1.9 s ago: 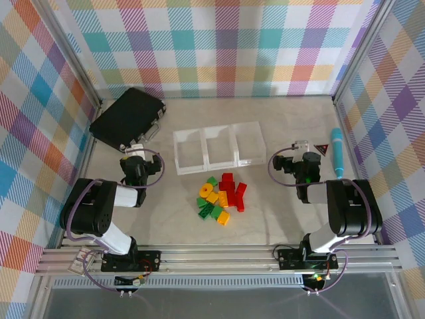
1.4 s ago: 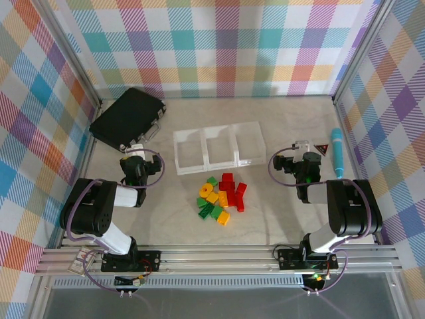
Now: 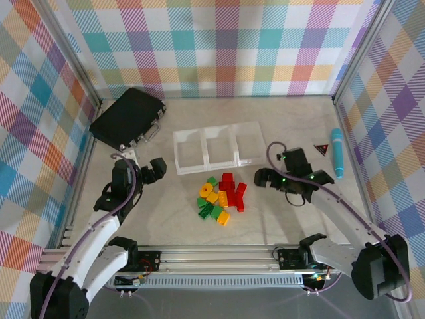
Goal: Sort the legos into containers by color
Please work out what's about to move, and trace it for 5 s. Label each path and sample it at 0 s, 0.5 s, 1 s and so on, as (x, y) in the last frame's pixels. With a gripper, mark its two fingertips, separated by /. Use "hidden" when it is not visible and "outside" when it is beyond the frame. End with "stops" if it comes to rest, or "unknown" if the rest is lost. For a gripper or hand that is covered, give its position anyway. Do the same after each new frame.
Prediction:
long red lego brick: (240, 202) (240, 202) (240, 202) (240, 202) (241, 202) (242, 201) hidden hidden hidden (246, 140) (244, 145)
robot's left gripper: (139, 168)/(160, 160) (141, 181)/(162, 174) (145, 182)/(165, 175) (145, 182)/(165, 175) (143, 182)/(164, 175) (141, 184)/(162, 177) (139, 179)/(160, 172) (143, 180)/(164, 174) (142, 182)/(163, 175) (144, 181)/(165, 176) (147, 180)/(167, 175)
robot's right gripper: (258, 179)/(280, 183) (245, 207)/(265, 206) (235, 207)/(251, 202) (236, 208)/(248, 204) (239, 207)/(247, 204) (240, 206)/(245, 204) (236, 191)/(241, 189) (241, 143)/(246, 142) (243, 140)/(247, 138) (243, 142)/(248, 141) (243, 144)/(250, 141)

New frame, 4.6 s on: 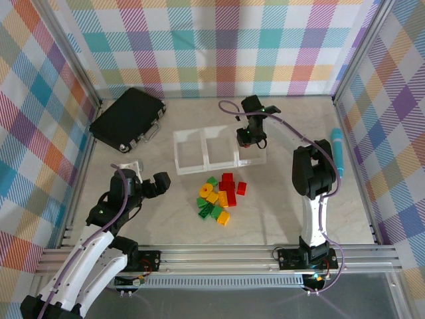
long red lego brick: (246, 140) (244, 146) (243, 152) (242, 154) (242, 154) hidden hidden hidden hidden hidden (242, 154)
small red lego brick: (241, 189) (241, 189) (241, 189) (241, 189) (241, 189) (239, 189) (239, 188) (243, 189) (245, 189) (246, 187) (252, 146)
robot's left gripper: (145, 181)/(166, 176) (147, 180)/(167, 175) (150, 176)/(170, 172) (154, 176)/(174, 172) stops
robot's right gripper: (242, 143)/(248, 141) (243, 144)/(250, 142) (248, 159)/(260, 160) (241, 180)/(254, 181) (240, 185)/(251, 187) (237, 183)/(248, 185) (236, 183)/(247, 185) (240, 183)/(249, 185) (242, 185)/(251, 186) (244, 184)/(251, 184) (249, 142)/(256, 142)

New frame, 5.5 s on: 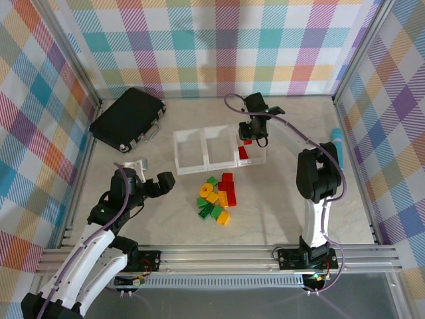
long red lego brick: (231, 197) (231, 197) (231, 197) (231, 197) (231, 197) (231, 197) (234, 198) (235, 198) (235, 198) (237, 191) (240, 180)
robot's right gripper: (244, 135)/(250, 135) (242, 137)/(252, 135) (244, 134)/(255, 134) (238, 172)/(251, 172) (228, 195)/(243, 193) (226, 199)/(240, 196) (230, 199)/(242, 197) (229, 198)/(242, 195) (231, 197)/(242, 195) (235, 198)/(244, 196) (237, 198)/(246, 196)

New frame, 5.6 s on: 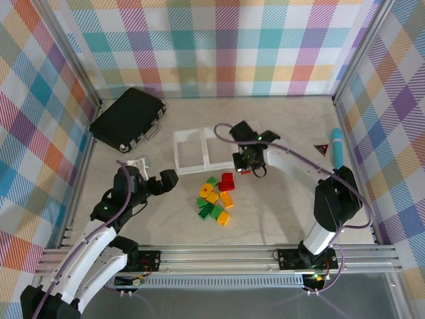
long red lego brick: (244, 167) (250, 136) (248, 144) (248, 146) (248, 146) (248, 146) (248, 146) (248, 146) hidden (248, 146) (248, 146)
square red lego brick: (227, 178) (227, 178) (227, 178) (227, 178) (227, 178) (227, 178) (227, 178) (228, 178) (230, 173) (243, 148) (248, 134)
robot's right gripper: (241, 167)/(248, 165) (245, 135)/(251, 134) (241, 140)/(254, 137) (240, 142)/(254, 139) (227, 179)/(244, 176) (222, 175)/(240, 175) (221, 177)/(237, 176) (222, 176)/(233, 176) (224, 175)/(233, 174) (236, 141)/(245, 140) (242, 131)/(251, 131)

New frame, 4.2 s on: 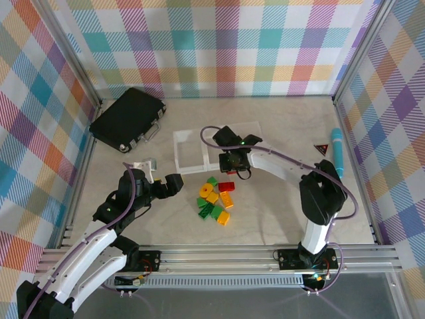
square red lego brick: (231, 170) (250, 134) (246, 134) (250, 148) (252, 153) stops
robot's left gripper: (161, 180)/(181, 177) (162, 179)/(181, 177) (163, 181)/(183, 178) (172, 186)/(192, 186) (188, 189)/(209, 195) (195, 184)/(215, 194) (198, 182)/(216, 191) (200, 182)/(215, 189) (197, 181)/(210, 187) (193, 184)/(205, 188) (193, 185)/(204, 189)
robot's right gripper: (226, 166)/(236, 165) (245, 130)/(254, 130) (241, 131)/(249, 130) (239, 132)/(253, 131) (254, 156)/(269, 157) (261, 172)/(276, 174) (252, 180)/(266, 183) (252, 183)/(267, 186) stops

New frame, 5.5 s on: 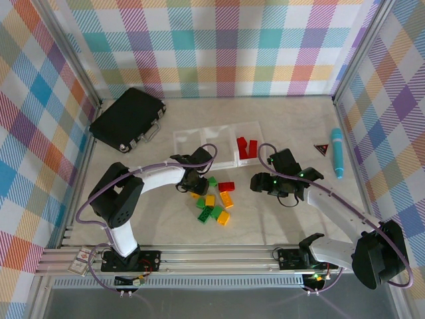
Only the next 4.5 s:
round yellow lego piece: (197, 191) (195, 183) (190, 154) (190, 158) (191, 153) stops
robot's left gripper: (193, 187)/(202, 190) (191, 177)/(200, 180) (182, 149)/(192, 150) (182, 150)/(197, 151) (175, 156)/(196, 158) (180, 193)/(198, 196) (181, 189)/(201, 192) (162, 187)/(184, 185) (150, 188)/(172, 185) (146, 193)/(168, 189)
robot's right gripper: (254, 186)/(268, 189) (256, 185)/(271, 188) (256, 183)/(271, 185) (263, 185)/(278, 187) (259, 188)/(275, 191) (254, 188)/(268, 192) (241, 195)/(256, 196) (210, 180)/(227, 176) (202, 184)/(219, 178) (204, 184)/(220, 178)

